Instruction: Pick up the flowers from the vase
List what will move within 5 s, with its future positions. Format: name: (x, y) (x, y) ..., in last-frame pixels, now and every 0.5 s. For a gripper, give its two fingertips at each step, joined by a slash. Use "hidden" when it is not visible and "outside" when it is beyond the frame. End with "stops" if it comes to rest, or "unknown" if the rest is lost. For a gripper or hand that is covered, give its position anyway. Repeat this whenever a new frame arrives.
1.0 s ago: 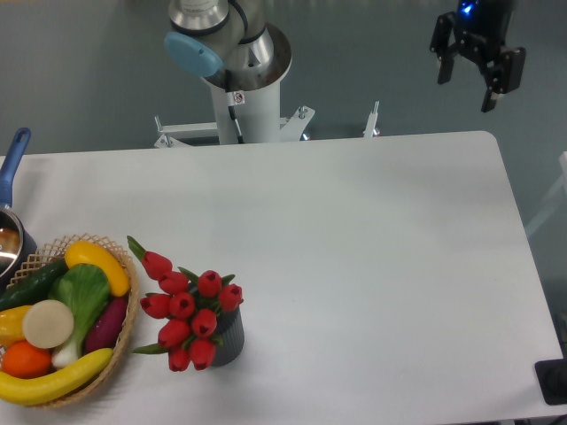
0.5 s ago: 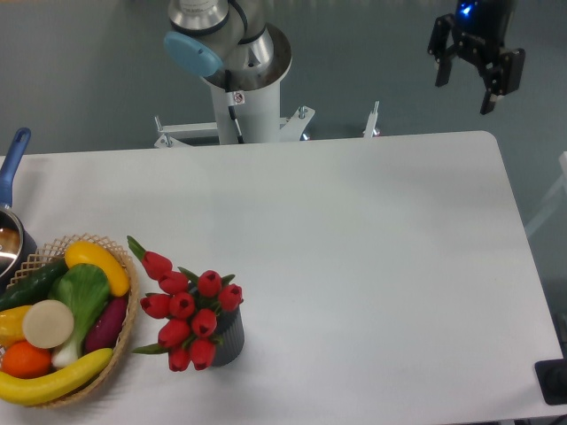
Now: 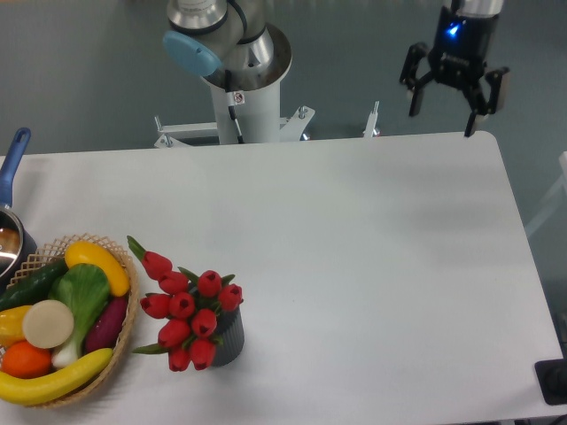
gripper: (468, 131)/(416, 113) (431, 181)/(374, 165) (364, 212)/(311, 190) (298, 241)/(251, 210) (260, 269)/(219, 233) (254, 289)/(214, 250) (252, 300)/(210, 261) (230, 314)/(191, 273) (225, 316)/(188, 275) (221, 321)/(184, 279) (211, 321)/(185, 290)

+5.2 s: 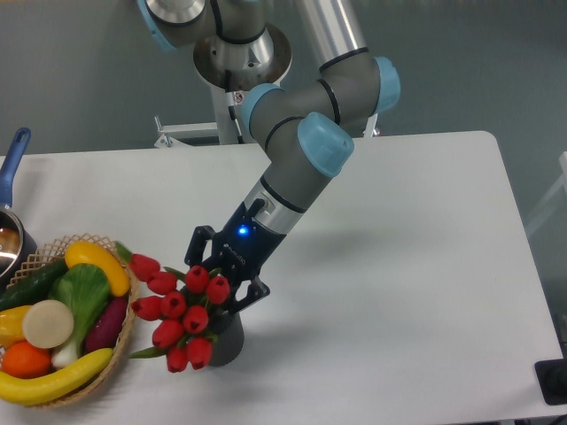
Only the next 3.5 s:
red tulip bouquet: (181, 311) (175, 309) (177, 306) (183, 297) (190, 279) (199, 267) (230, 257) (257, 250)
gripper: (210, 320)/(186, 292) (204, 314)/(188, 295) (203, 309)/(189, 294) (205, 298)/(193, 286) (209, 283)/(194, 270) (208, 277)/(191, 263) (247, 270)/(228, 258) (274, 260)/(253, 247)

